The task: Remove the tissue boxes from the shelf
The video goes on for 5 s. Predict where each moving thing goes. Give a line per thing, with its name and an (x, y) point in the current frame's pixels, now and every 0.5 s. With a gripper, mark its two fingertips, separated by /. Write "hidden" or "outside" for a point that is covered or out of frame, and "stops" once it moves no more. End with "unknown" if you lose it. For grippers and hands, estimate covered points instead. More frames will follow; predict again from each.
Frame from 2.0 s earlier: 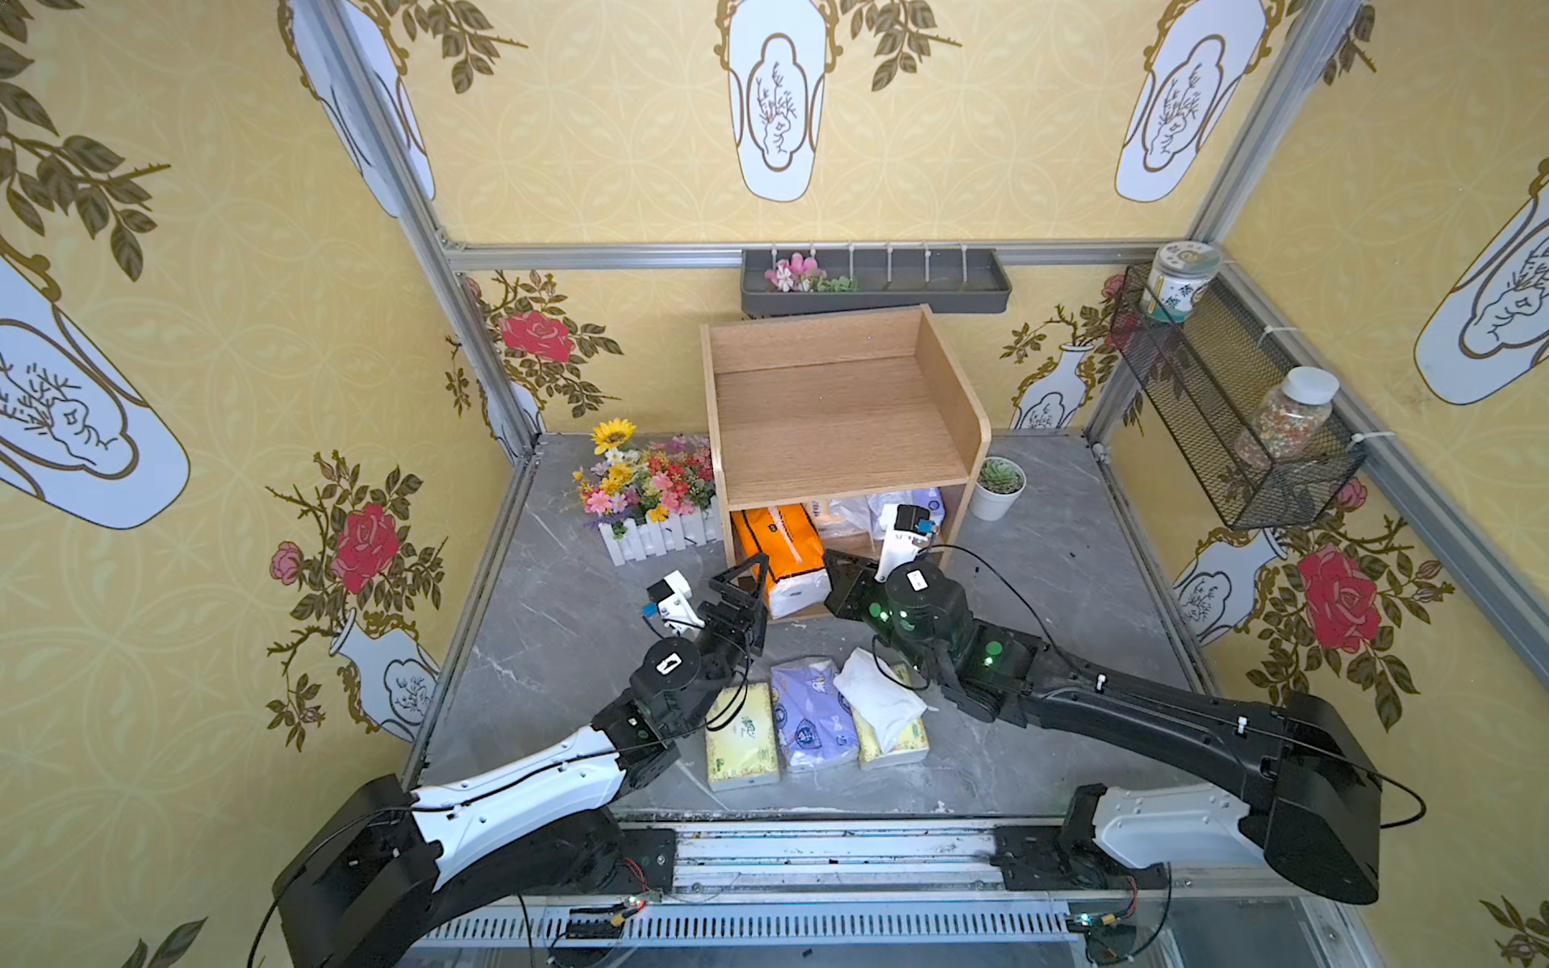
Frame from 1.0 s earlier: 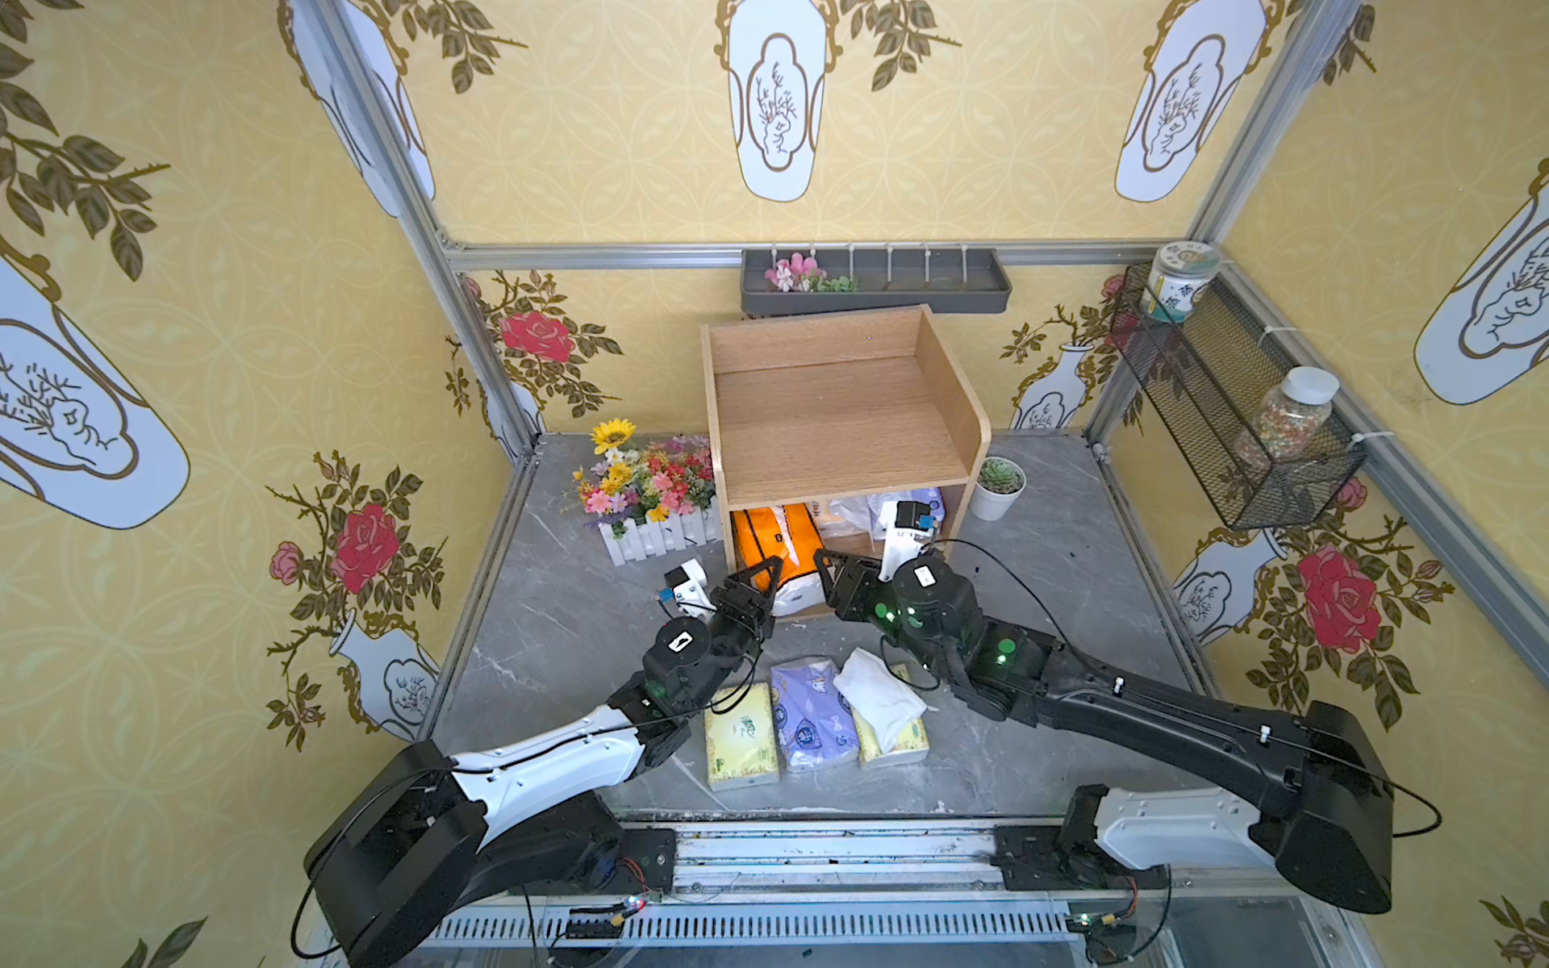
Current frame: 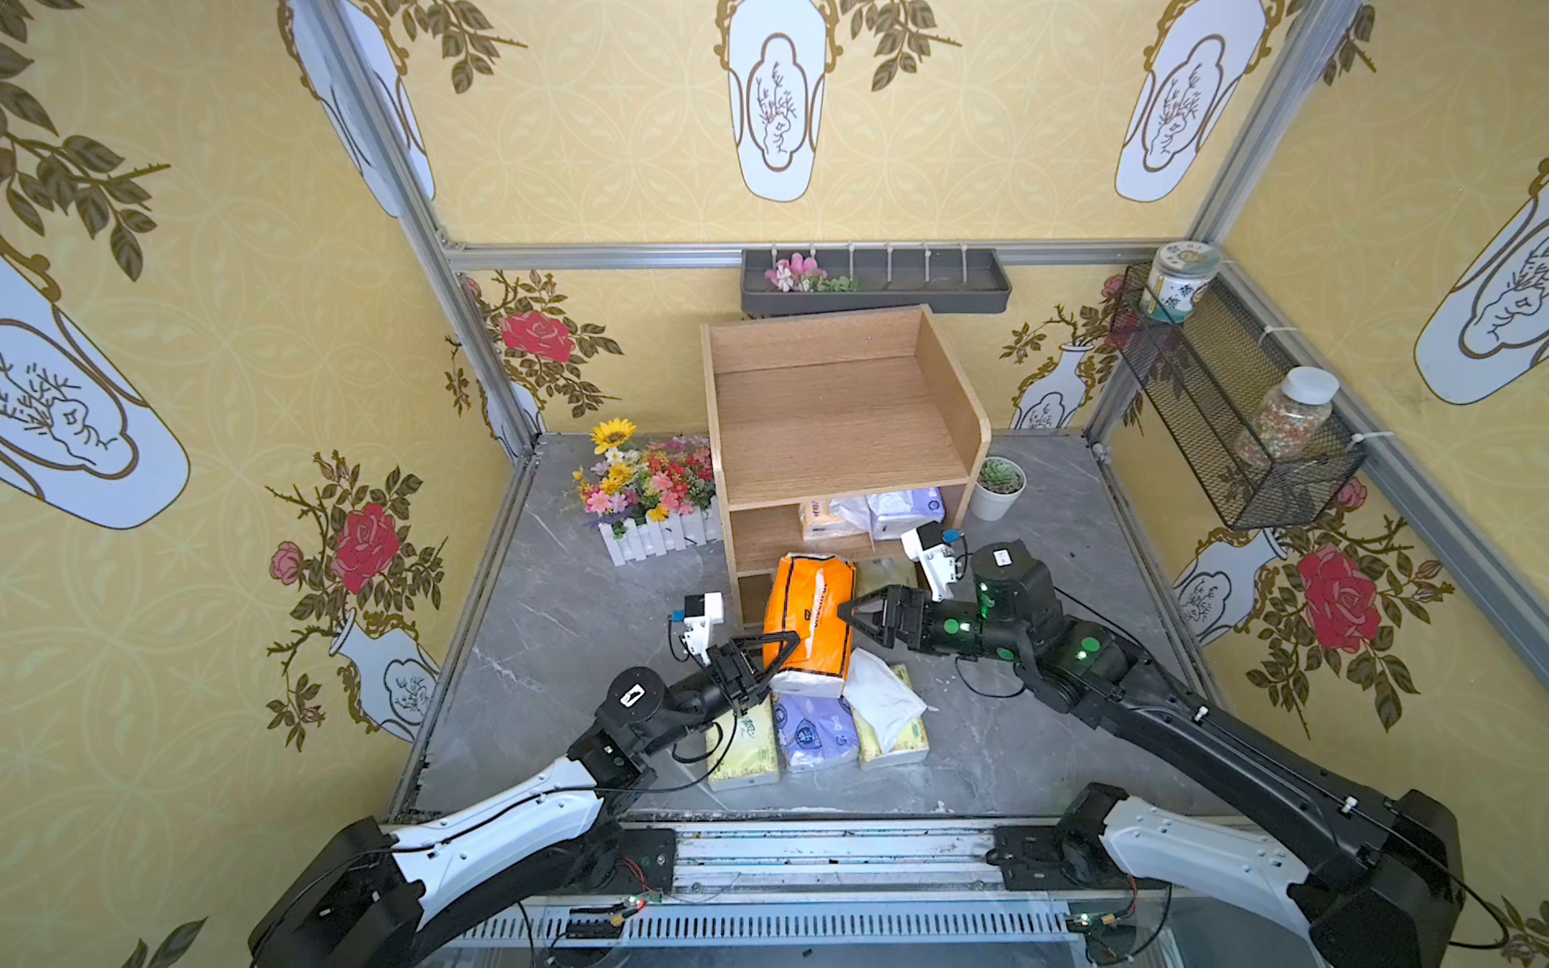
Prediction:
orange tissue pack: (811, 622) (813, 622) (813, 622) (779, 665) (714, 696) (654, 718) (646, 736) (655, 737) (663, 738) stops
robot's left gripper: (797, 648)/(798, 638) (802, 650)/(799, 640) (803, 653)/(796, 635) (711, 620)/(727, 586) (605, 603)/(645, 561) (579, 607)/(617, 560) (586, 613)/(618, 567) (591, 614)/(622, 568) (638, 605)/(665, 568) (705, 611)/(723, 579) (708, 613)/(722, 584)
robot's right gripper: (840, 610)/(873, 618) (827, 604)/(840, 613) (827, 600)/(834, 607) (819, 620)/(831, 623) (708, 690)/(726, 687) (647, 705)/(666, 703) (634, 724)/(667, 719) (659, 708)/(703, 697) (723, 668)/(767, 655) (839, 576)/(881, 574) (848, 558)/(880, 544)

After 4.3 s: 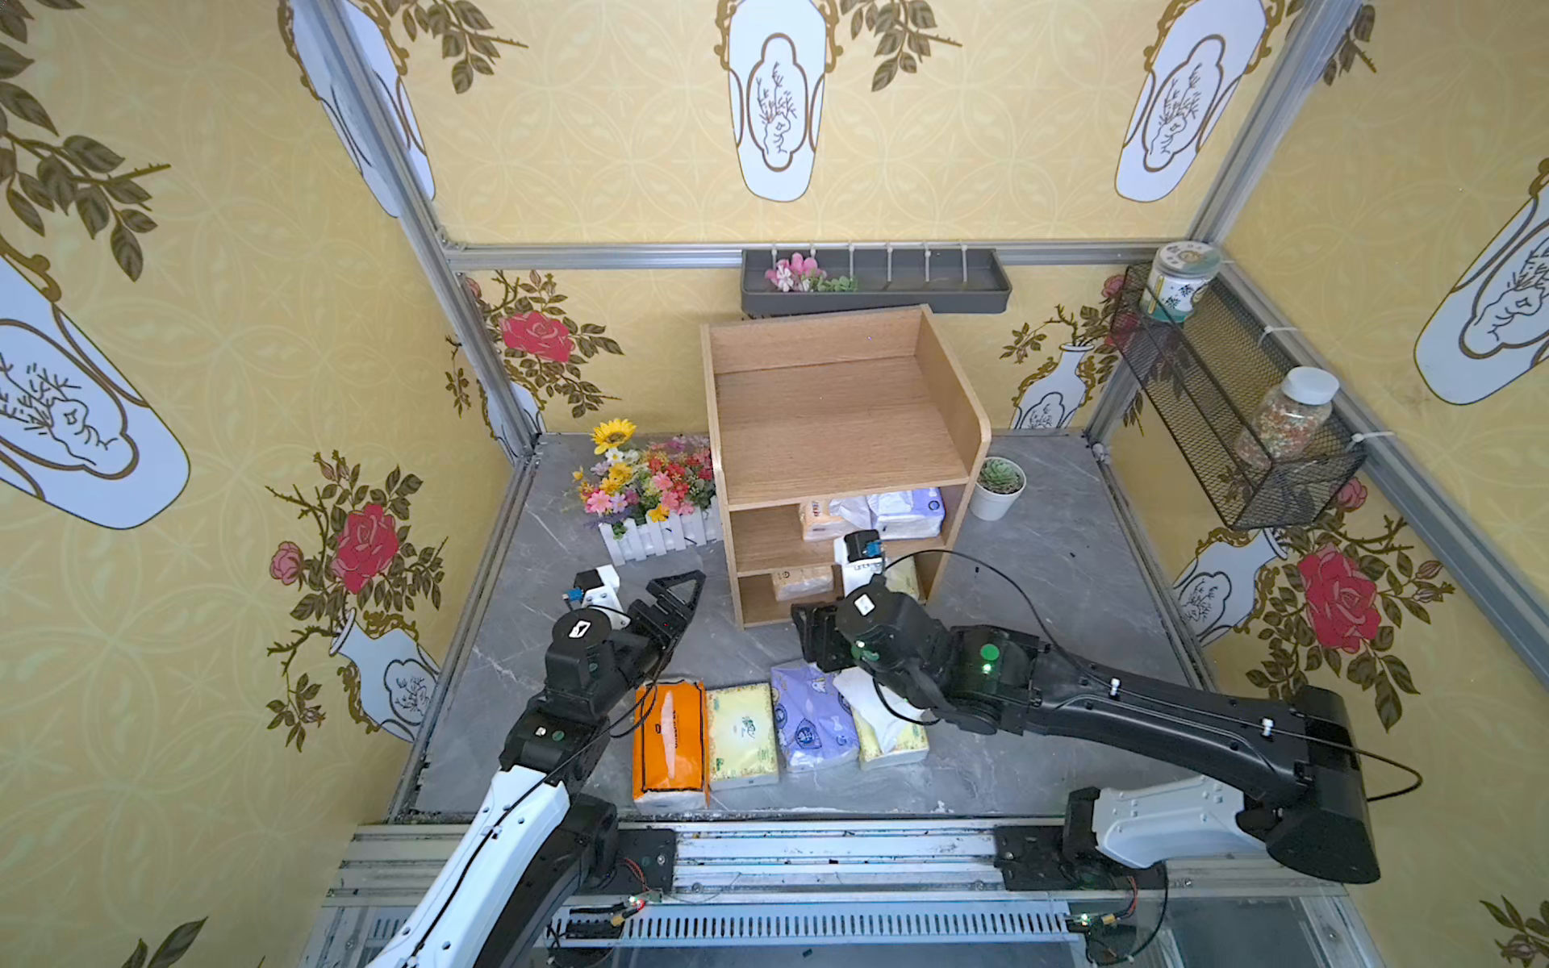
robot's left gripper: (683, 612)/(703, 575) (709, 614)/(724, 584) (712, 615)/(723, 590) (721, 620)/(732, 596) (722, 620)/(733, 596) (771, 620)/(784, 606) (805, 560)/(831, 542) (803, 543)/(839, 525) (798, 534)/(832, 515) (793, 525)/(822, 507) (803, 519)/(815, 510)
robot's right gripper: (792, 610)/(835, 603) (840, 563)/(879, 552) (855, 547)/(886, 534) (803, 555)/(833, 545) (790, 558)/(818, 541) (870, 549)/(904, 544) (954, 578)/(989, 582) (988, 586)/(1023, 593) stops

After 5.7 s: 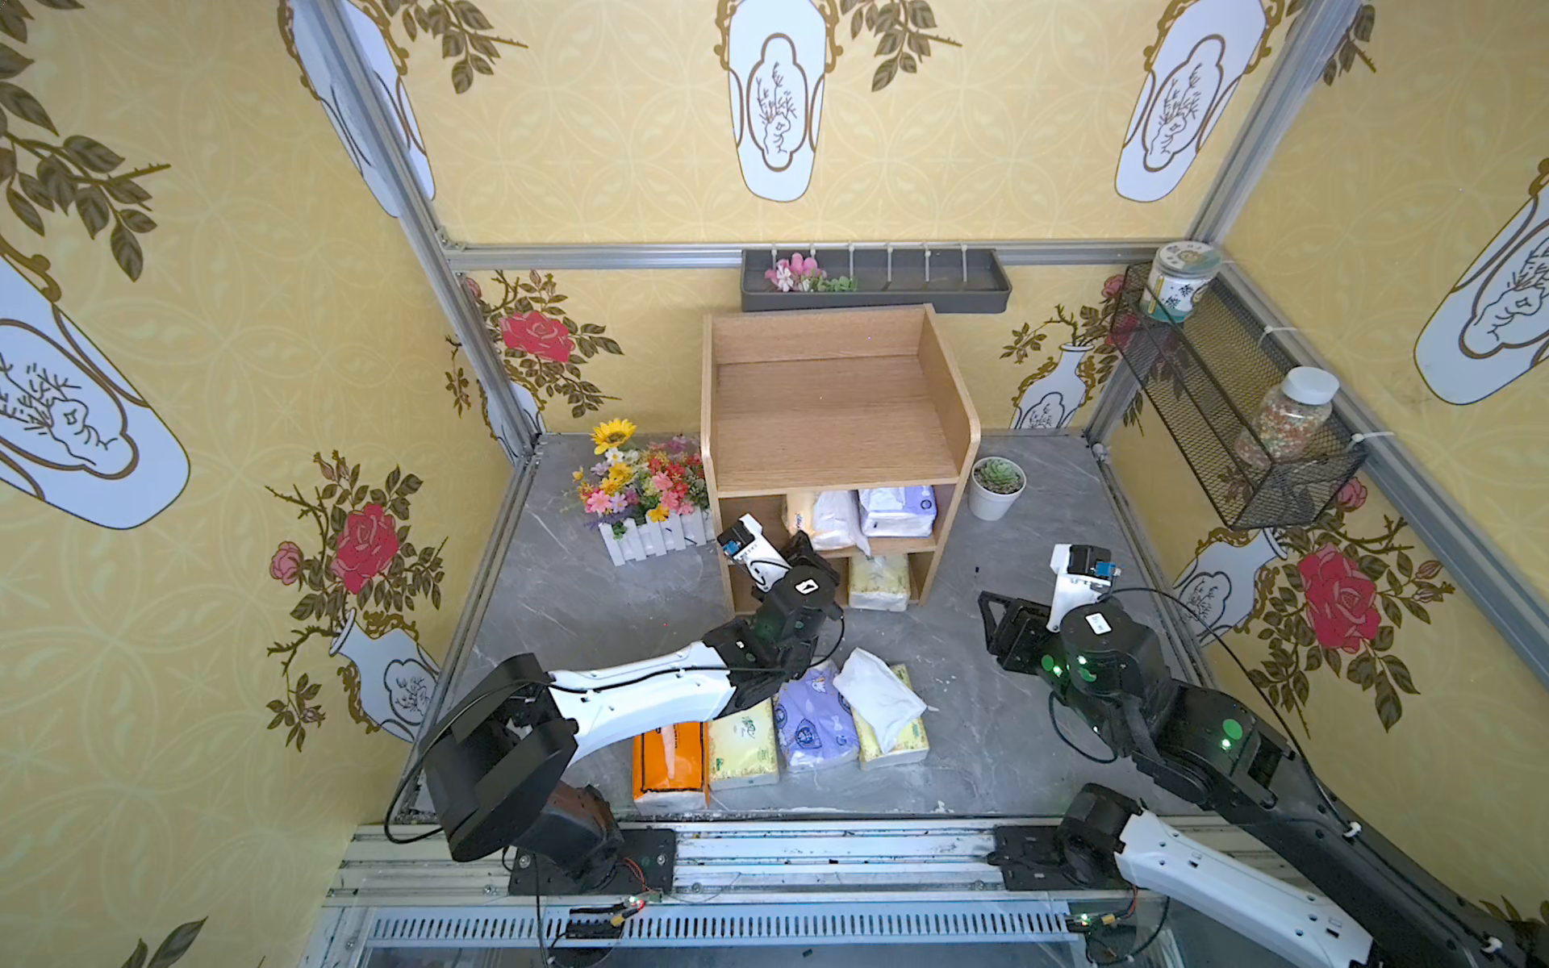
peach pack with white tissue sticking out: (823, 513) (814, 527) (811, 539) (806, 542) (806, 540) (818, 547) (864, 576) (890, 593) (911, 599) (935, 620) (984, 671)
robot's left gripper: (802, 534)/(803, 533) (785, 556)/(786, 555) (782, 575)/(783, 574) (783, 576)/(785, 575) (783, 575)/(792, 571) (753, 594)/(778, 580) (774, 611)/(799, 586) (865, 615)/(871, 585) (890, 592)/(889, 580) (911, 614)/(913, 604) (964, 673)/(972, 663)
robot's right gripper: (980, 596)/(1014, 603) (891, 593)/(930, 608) (833, 564)/(861, 591) (813, 548)/(830, 571) (817, 545)/(825, 557) (830, 553)/(836, 561) (878, 580)/(886, 586) (912, 600)/(918, 606) (931, 603)/(935, 611) (965, 606)/(997, 628) (1054, 599)/(1109, 628)

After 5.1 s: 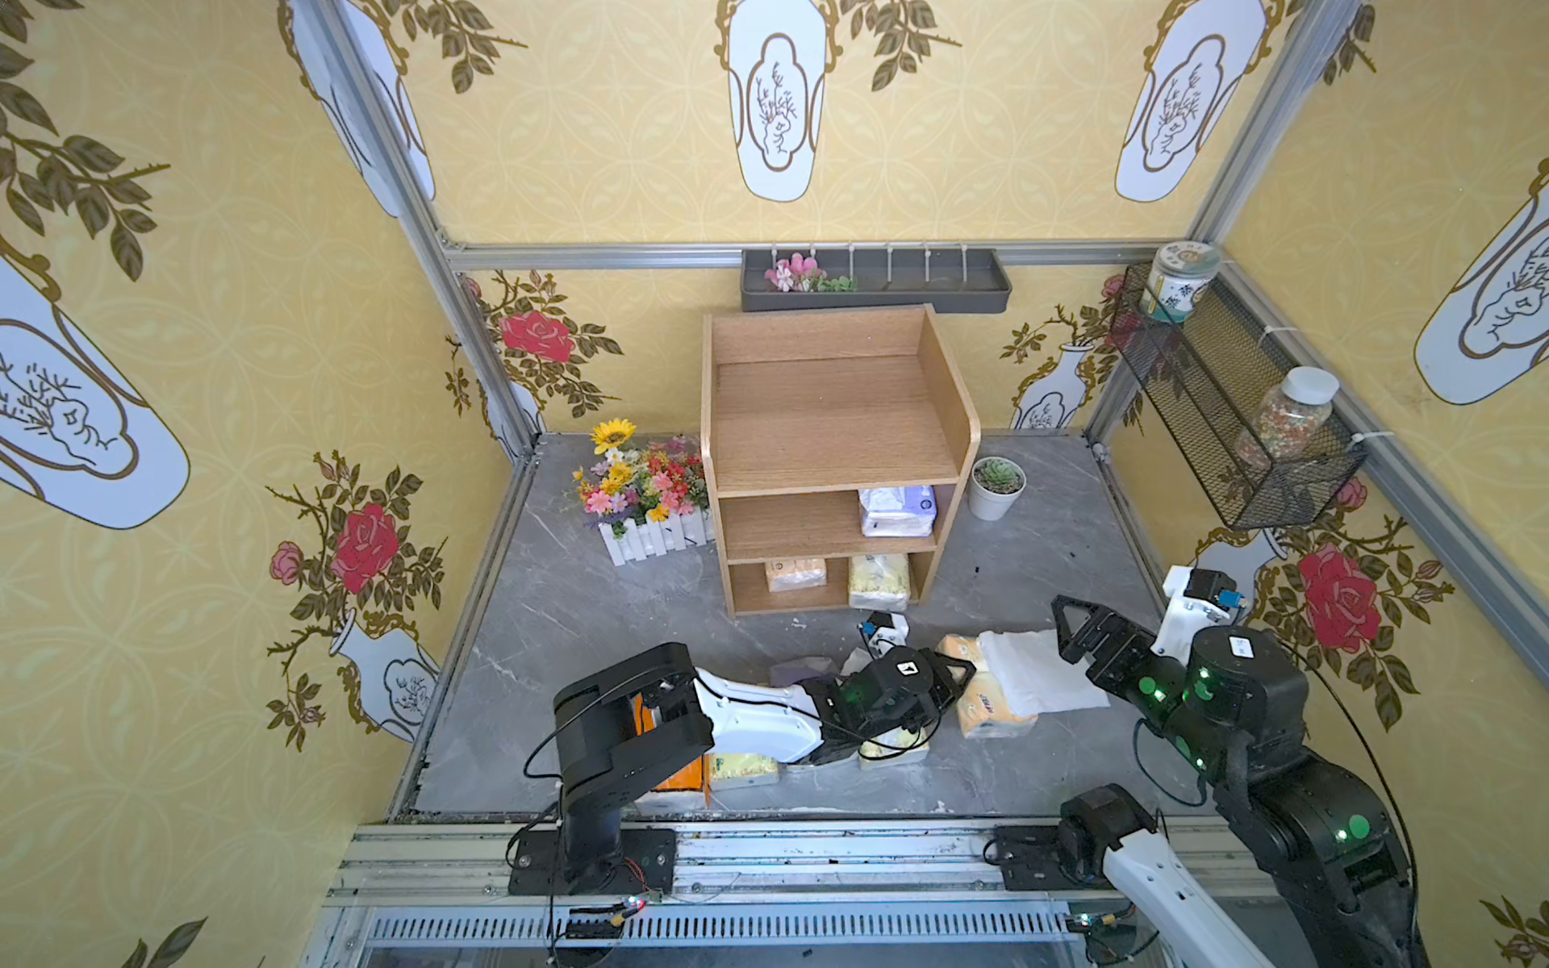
orange tissue pack: (668, 738) (668, 738) (668, 738) (668, 738) (668, 738) (668, 738) (656, 738) (621, 735) (578, 733) (536, 730) (531, 729)
yellow tissue pack: (741, 733) (741, 733) (741, 733) (741, 733) (740, 733) (739, 733) (727, 731) (693, 731) (649, 731) (609, 730) (604, 729)
purple tissue pack: (813, 714) (813, 714) (813, 714) (813, 714) (810, 714) (807, 714) (795, 715) (763, 719) (719, 718) (679, 716) (672, 716)
yellow pack with white tissue sticking out: (886, 714) (886, 714) (886, 714) (886, 714) (881, 713) (876, 712) (863, 715) (829, 719) (787, 719) (746, 721) (740, 721)
peach pack with white tissue sticking out: (995, 682) (980, 690) (973, 695) (966, 699) (957, 702) (948, 705) (931, 713) (900, 719) (859, 721) (817, 721) (814, 721)
robot's left gripper: (964, 678)/(974, 668) (959, 685)/(971, 676) (936, 683)/(970, 661) (873, 658)/(909, 635) (817, 625)/(847, 602) (768, 617)/(792, 591) (758, 621)/(782, 594) (754, 621)/(778, 594) (751, 622)/(774, 595) (749, 624)/(771, 597) (764, 623)/(788, 597)
robot's right gripper: (1055, 600)/(1111, 630) (1056, 610)/(1111, 640) (1030, 612)/(1081, 640) (991, 625)/(1045, 656) (956, 644)/(1003, 680) (941, 667)/(986, 702) (910, 686)/(957, 717) (877, 694)/(924, 723) (835, 701)/(881, 727) (792, 701)/(834, 726) (869, 658)/(922, 679)

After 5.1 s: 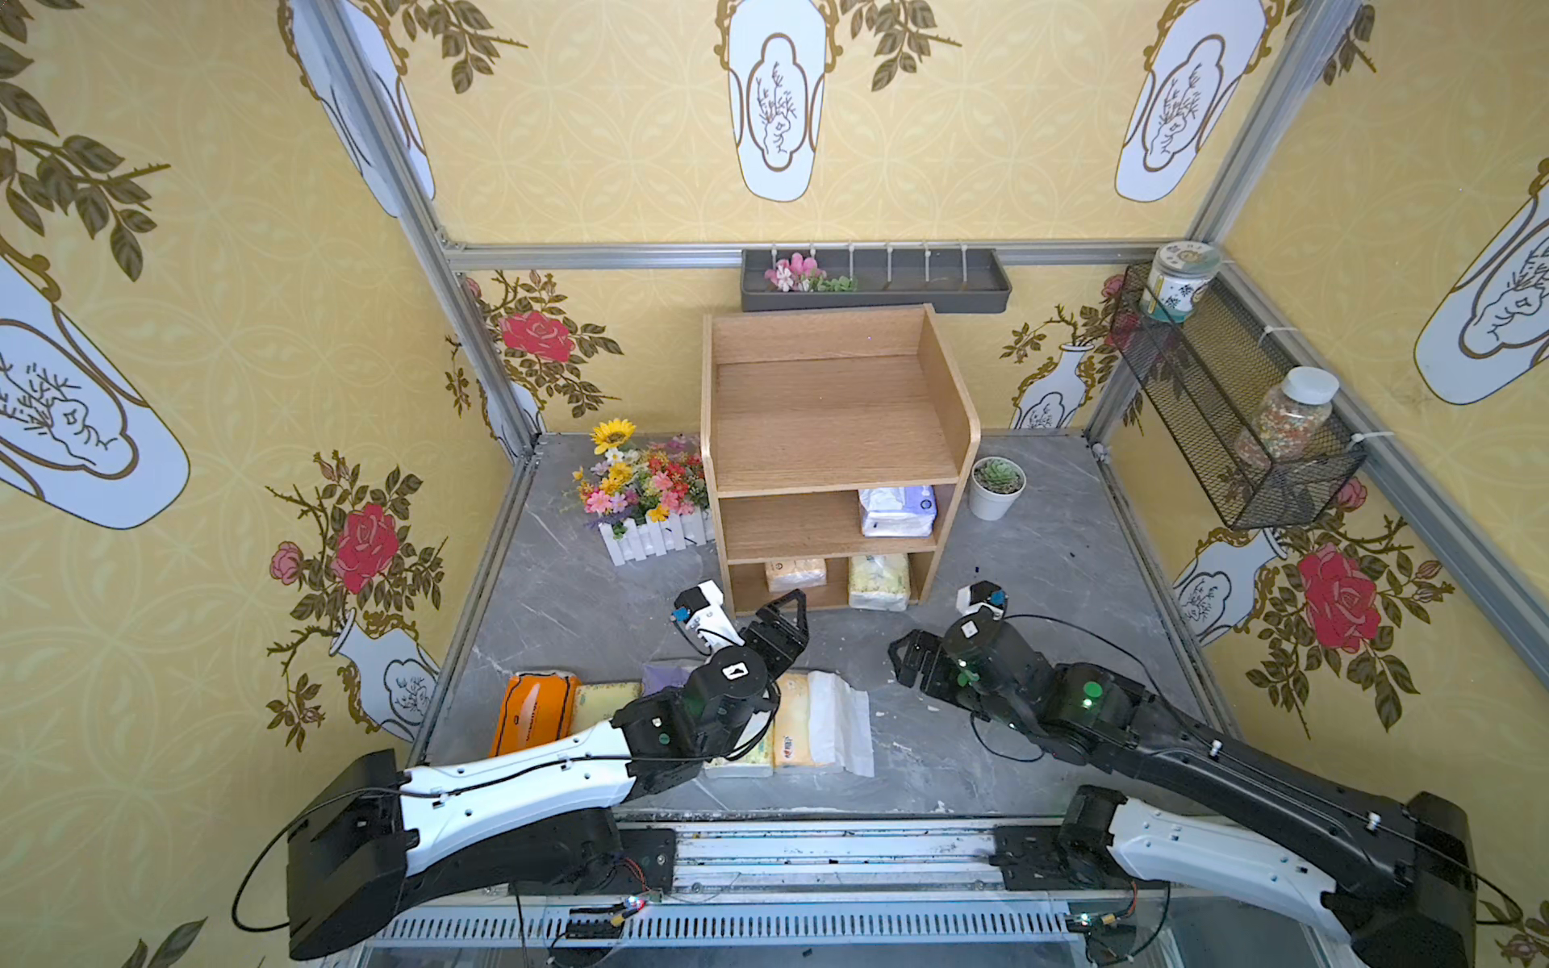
lavender and white tissue pack: (895, 506) (895, 506) (895, 506) (895, 506) (895, 506) (895, 506) (891, 506) (881, 521) (873, 534) (871, 543) (869, 552)
robot's left gripper: (777, 619)/(802, 594) (846, 564)/(874, 543) (855, 540)/(881, 523) (846, 532)/(878, 513) (852, 524)/(883, 505) (858, 524)/(882, 507) (869, 519)/(875, 515) (858, 530)/(862, 528) (846, 568)/(850, 565) (839, 579)/(843, 576) (841, 586)/(844, 584)
robot's right gripper: (891, 649)/(945, 669) (962, 628)/(1020, 648) (981, 628)/(1039, 648) (987, 632)/(1045, 652) (987, 633)/(1045, 653) (991, 635)/(1048, 655) (989, 636)/(1048, 657) (987, 636)/(1046, 656) (940, 620)/(990, 643) (907, 573)/(932, 606) (888, 556)/(906, 585)

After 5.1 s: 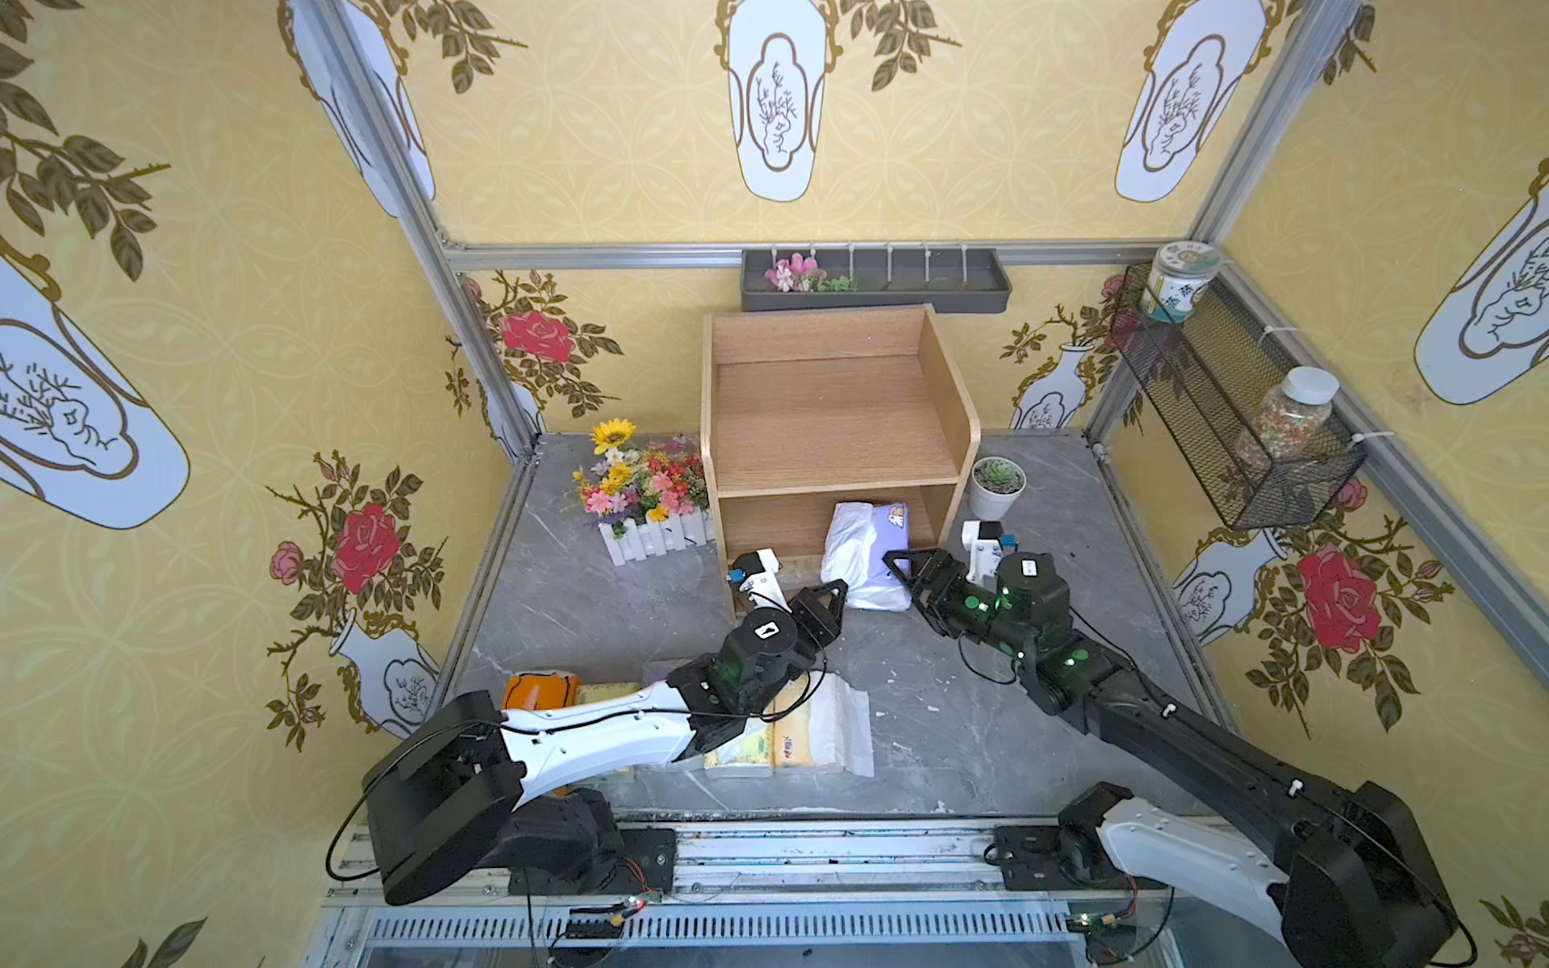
lavender and white tissue pack: (869, 554) (867, 554) (883, 583) (900, 657) (903, 721) (881, 719) (890, 719) (872, 719) (859, 719) stops
robot's left gripper: (841, 588)/(844, 585) (829, 595)/(846, 582) (790, 598)/(813, 579) (776, 615)/(798, 594) (763, 622)/(779, 601) (756, 622)/(770, 600) (755, 625)/(769, 603) (757, 628)/(772, 605) (775, 630)/(793, 610) (832, 607)/(848, 597) (850, 587)/(868, 579)
robot's right gripper: (885, 556)/(901, 582) (882, 557)/(889, 569) (903, 586)/(911, 595) (932, 683)/(945, 690) (918, 722)/(931, 730) (886, 720)/(917, 738) (901, 711)/(940, 722) (879, 720)/(905, 723) (876, 699)/(913, 704) (957, 651)/(998, 664) (973, 656)/(1014, 668)

